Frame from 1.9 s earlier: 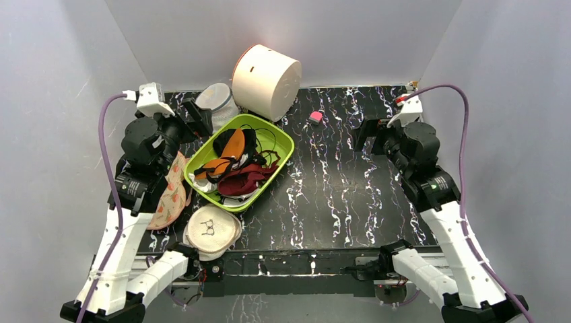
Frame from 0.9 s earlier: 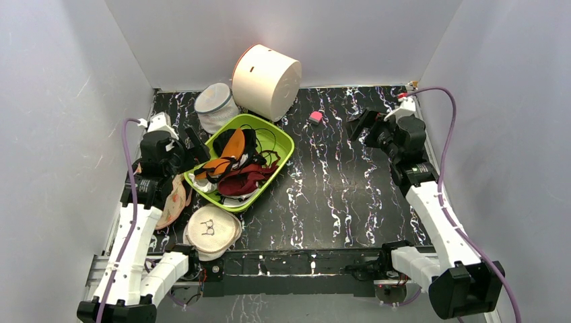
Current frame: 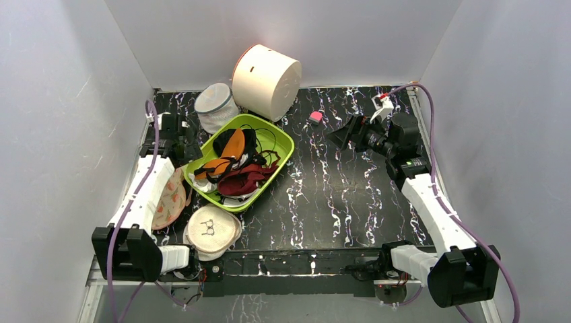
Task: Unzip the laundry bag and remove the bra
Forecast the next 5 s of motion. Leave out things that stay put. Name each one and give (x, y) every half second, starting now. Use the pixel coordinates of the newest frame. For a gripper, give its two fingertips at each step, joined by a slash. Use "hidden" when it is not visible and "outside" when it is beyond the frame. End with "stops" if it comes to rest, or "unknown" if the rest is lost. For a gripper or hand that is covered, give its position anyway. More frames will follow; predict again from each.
peach patterned laundry bag: (162, 190) (162, 190) (162, 190) (162, 190) (160, 185) (162, 167) (210, 135) (291, 154) (325, 180) (310, 186) (337, 213)
robot's left gripper: (165, 168)/(191, 157) (161, 169)/(185, 158) (165, 164)/(187, 155) (173, 169)/(185, 165) (176, 164)/(177, 164) (158, 151)/(160, 151) (162, 119)/(163, 119) (234, 111)/(235, 111) (328, 160)/(329, 160) (303, 170)/(304, 170) (288, 172)/(304, 174)
robot's right gripper: (327, 135)/(343, 134) (325, 134)/(341, 133) (321, 137)/(337, 136) (312, 141)/(328, 139) (312, 142)/(328, 140) (311, 150)/(328, 149) (304, 160)/(321, 158) (308, 157)/(328, 156) (338, 146)/(363, 150) (325, 153)/(349, 153) (310, 169)/(331, 167)

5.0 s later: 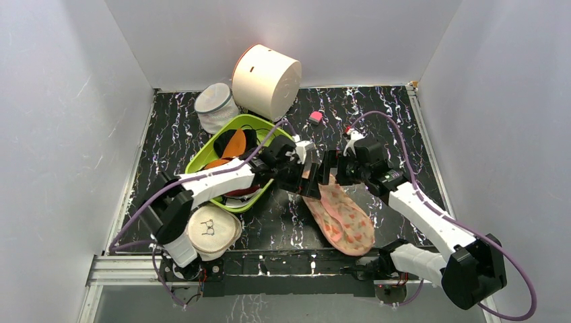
peach patterned laundry bag: (338, 214) (349, 224) (350, 226) (350, 228) (343, 221) (303, 201) (304, 202) (308, 204) (310, 204) (310, 203) (315, 192)
robot's left gripper: (304, 191)/(320, 196) (297, 179)/(315, 183) (270, 207)/(291, 210) (254, 210)/(276, 212) (258, 183)/(279, 186) (246, 171)/(268, 174) (259, 178)/(281, 181) (271, 211)/(292, 215) (280, 227)/(302, 235) (285, 228)/(306, 234) (303, 199)/(313, 199)
robot's right gripper: (313, 177)/(333, 177) (318, 182)/(340, 182) (302, 201)/(326, 195) (307, 218)/(326, 210) (320, 206)/(320, 206) (291, 170)/(291, 170) (328, 177)/(344, 180) (299, 206)/(318, 201) (319, 191)/(340, 193) (318, 175)/(339, 174) (321, 183)/(342, 184)

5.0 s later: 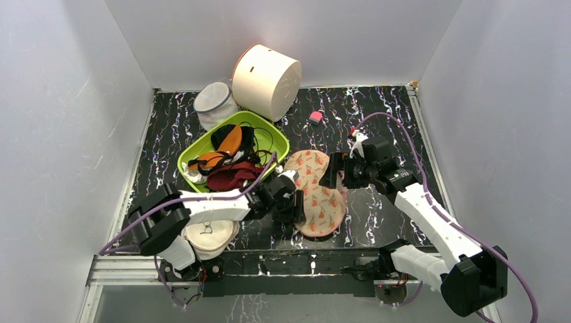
peach patterned laundry bag: (314, 194) (328, 166) (328, 165) (329, 165) (329, 164) (327, 167) stops
robot's left gripper: (294, 217)/(305, 218) (295, 193)/(312, 195) (294, 205)/(308, 214) (306, 197)/(310, 202) (314, 196)/(314, 196) (309, 201)/(309, 201) (308, 202)/(308, 202) (309, 204)/(309, 204) (319, 212)/(320, 213) (301, 215)/(313, 222) (309, 201)/(322, 199)
robot's right gripper: (320, 182)/(340, 181) (324, 184)/(345, 188) (327, 179)/(345, 181) (325, 178)/(343, 180) (322, 180)/(338, 183) (312, 180)/(326, 181) (306, 182)/(310, 183) (308, 177)/(311, 179) (305, 176)/(308, 178) (312, 173)/(325, 175) (327, 183)/(348, 187)

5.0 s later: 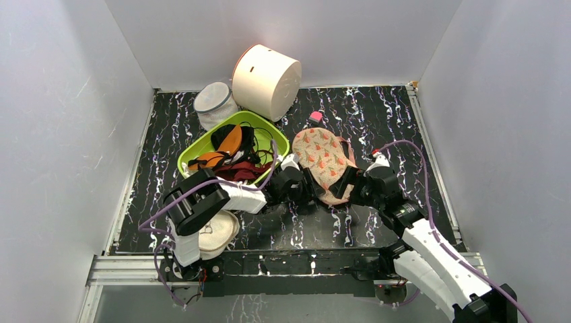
peach patterned laundry bag: (324, 166) (324, 164) (323, 160) (323, 158) (323, 156) (322, 155) (321, 155) stops
robot's left gripper: (315, 194)/(324, 192) (316, 188)/(317, 187) (319, 182)/(319, 182) (321, 177)/(322, 177) (324, 173)/(324, 173) (322, 172)/(322, 172) stops
robot's right gripper: (330, 188)/(349, 192) (328, 196)/(338, 197) (323, 200)/(329, 200) (327, 196)/(333, 197) (332, 192)/(335, 193) (335, 190)/(335, 190) (327, 192)/(332, 192) (325, 191)/(331, 191) (328, 187)/(333, 188) (332, 185)/(332, 185) (333, 184)/(333, 184)

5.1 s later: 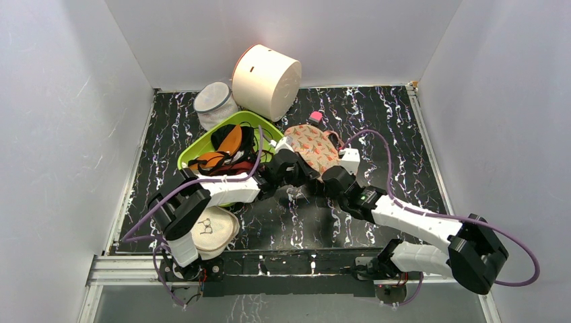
peach patterned laundry bag: (317, 154) (315, 154) (313, 159) (310, 164) stops
robot's left gripper: (318, 174)/(318, 173) (310, 172)/(310, 172) (303, 181)/(306, 180) (293, 194)/(305, 195) (307, 197)/(317, 209) (309, 199)/(308, 213) (306, 196)/(306, 203) (305, 198)/(305, 198) (304, 198)/(304, 198) (307, 191)/(307, 210) (310, 194)/(311, 204)
robot's right gripper: (333, 184)/(333, 184) (339, 185)/(339, 185) (329, 191)/(329, 191) (316, 203)/(316, 203) (312, 209)/(312, 209) (311, 209)/(311, 209) (310, 208)/(310, 208) (312, 206)/(312, 206) (326, 198)/(326, 198) (320, 204)/(320, 204) (310, 210)/(310, 210)

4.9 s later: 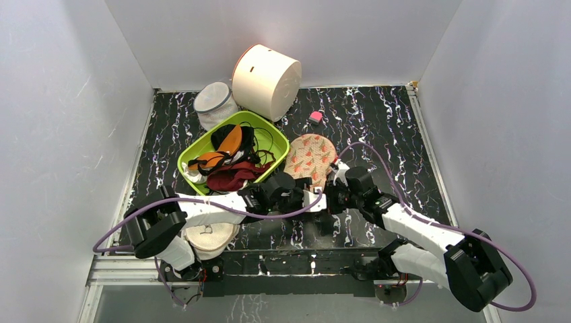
peach patterned laundry bag: (309, 168) (308, 168) (308, 168) (308, 167) (310, 168) (313, 170) (314, 173) (313, 173) (314, 173) (318, 174) (318, 177)
robot's left gripper: (311, 190)/(312, 208) (310, 194)/(311, 205) (309, 192)/(310, 208) (310, 201)/(310, 201) stops
robot's right gripper: (312, 208)/(312, 208) (310, 210)/(310, 210) (309, 210)/(309, 210) (310, 207)/(310, 207) (318, 204)/(318, 204) (325, 201)/(325, 201) (316, 203)/(316, 203) (312, 205)/(312, 205) (315, 203)/(315, 203) (328, 199)/(328, 199) (331, 198)/(331, 198)

